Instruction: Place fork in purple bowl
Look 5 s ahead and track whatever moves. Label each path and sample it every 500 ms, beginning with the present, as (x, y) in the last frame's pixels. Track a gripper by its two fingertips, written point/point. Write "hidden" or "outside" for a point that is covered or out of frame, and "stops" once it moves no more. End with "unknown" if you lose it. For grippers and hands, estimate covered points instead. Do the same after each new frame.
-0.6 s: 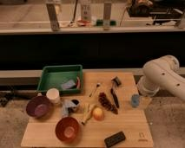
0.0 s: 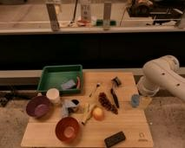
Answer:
robot's right gripper: (141, 107)/(136, 87) (141, 107)/(136, 87) (141, 108)/(136, 87) (133, 107)/(126, 87) (127, 107)/(120, 87) (123, 107)/(116, 88) (118, 105)/(112, 87) (114, 104)/(109, 85) (111, 102)/(106, 84) (105, 100)/(101, 83) (104, 96)/(100, 80)

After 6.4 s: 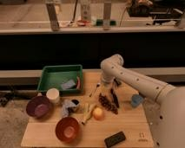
robot's right gripper: (102, 94)/(101, 78) (102, 94)/(96, 79) (100, 94)/(90, 80) (101, 92)/(90, 80) (102, 90)/(90, 79) (101, 90)/(88, 81) (101, 90)/(87, 82) (101, 91)/(87, 83) (98, 91)/(90, 87) (96, 90)/(92, 88) (96, 91)/(92, 88)

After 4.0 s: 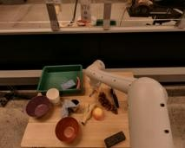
small metal fork: (95, 90) (95, 88) (96, 87) (96, 85) (97, 84) (97, 82) (97, 80) (98, 79) (98, 77) (97, 76) (97, 75)
robot's right gripper: (98, 91)/(90, 87) (96, 90)/(92, 88) (96, 91)/(92, 88) (95, 88)/(93, 87) (95, 86)/(94, 85) (97, 84)/(95, 82) (98, 81)/(97, 80) (100, 78)/(98, 77) (100, 76)/(98, 75) (100, 75)/(98, 73) (99, 73)/(98, 72)

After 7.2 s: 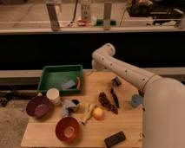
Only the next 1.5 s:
small metal fork: (93, 71) (92, 71) (91, 72) (81, 77)
robot's right gripper: (95, 70)/(94, 69) (94, 69)/(93, 69) (93, 70)/(92, 69) (83, 74)/(82, 74)

